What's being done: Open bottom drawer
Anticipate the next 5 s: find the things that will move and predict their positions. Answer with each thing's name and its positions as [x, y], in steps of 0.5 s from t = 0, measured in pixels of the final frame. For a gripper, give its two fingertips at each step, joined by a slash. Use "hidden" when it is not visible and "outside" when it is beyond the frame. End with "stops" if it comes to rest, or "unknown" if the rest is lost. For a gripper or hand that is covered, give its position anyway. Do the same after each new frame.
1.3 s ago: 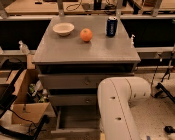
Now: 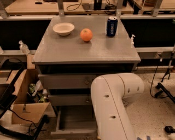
robot gripper: [98, 133]/[103, 130] [99, 135]/[103, 132] [99, 136]/[103, 133] [99, 136]/[103, 133] [99, 136]/[103, 133] [99, 136]/[103, 133] [99, 136]/[103, 133] [99, 137]/[103, 133] [99, 137]/[104, 133] [100, 137]/[106, 132] [104, 136]/[110, 132]

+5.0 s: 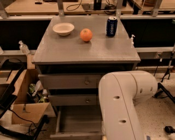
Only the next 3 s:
robot gripper: [104, 136]/[110, 132] outside outside outside outside outside [162, 103]/[165, 103]

